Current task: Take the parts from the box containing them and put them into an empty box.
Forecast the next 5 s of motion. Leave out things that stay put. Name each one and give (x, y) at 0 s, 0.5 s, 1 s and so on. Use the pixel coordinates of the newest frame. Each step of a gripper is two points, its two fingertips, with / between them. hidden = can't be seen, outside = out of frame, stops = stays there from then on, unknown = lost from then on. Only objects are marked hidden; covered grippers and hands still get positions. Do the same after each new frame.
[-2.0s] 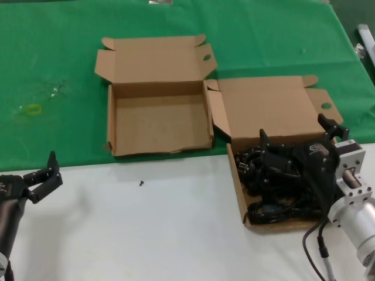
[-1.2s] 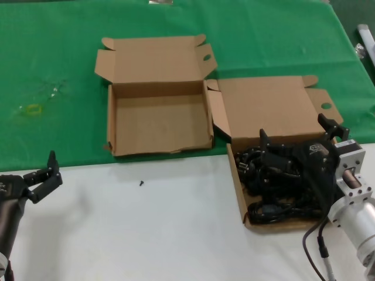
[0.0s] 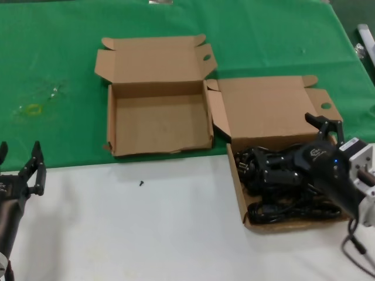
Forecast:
black coiled power cord: (292, 177) (292, 177) (292, 177) (292, 177) (292, 177) (291, 172) (292, 159) (293, 146) (281, 124) (230, 106) (178, 100)
robot's left gripper: (5, 149)/(38, 147) (15, 146)/(30, 145) (20, 145)/(25, 145) stops
robot's right gripper: (260, 150)/(309, 117) (285, 173)/(315, 120) (316, 201)/(321, 139) (314, 197)/(317, 138) (307, 196)/(309, 146) (304, 187)/(305, 154) (303, 177)/(304, 160) (309, 163)/(309, 153) (295, 130)/(297, 121) (243, 112)/(244, 103) (189, 105)/(189, 95)

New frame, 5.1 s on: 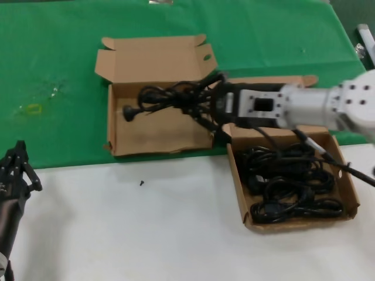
black coiled power cord: (168, 100) (157, 104) (157, 110) (158, 114) stops
robot's left gripper: (20, 145)/(25, 145) (20, 145)/(25, 145) (20, 145)/(25, 145) (20, 145)/(25, 145) (20, 145)/(25, 145) (20, 145)/(25, 145) (16, 146)/(28, 145) (3, 149)/(40, 147) outside/(49, 150) outside/(53, 152) outside/(53, 153)
robot's right gripper: (180, 105)/(180, 96) (163, 106)/(164, 97) (165, 115)/(165, 105) (168, 120)/(168, 100) (177, 119)/(180, 82) (187, 121)/(194, 70) (186, 125)/(200, 72) (190, 126)/(217, 79) (203, 127)/(242, 88) (226, 129)/(274, 100) (256, 133)/(311, 115)

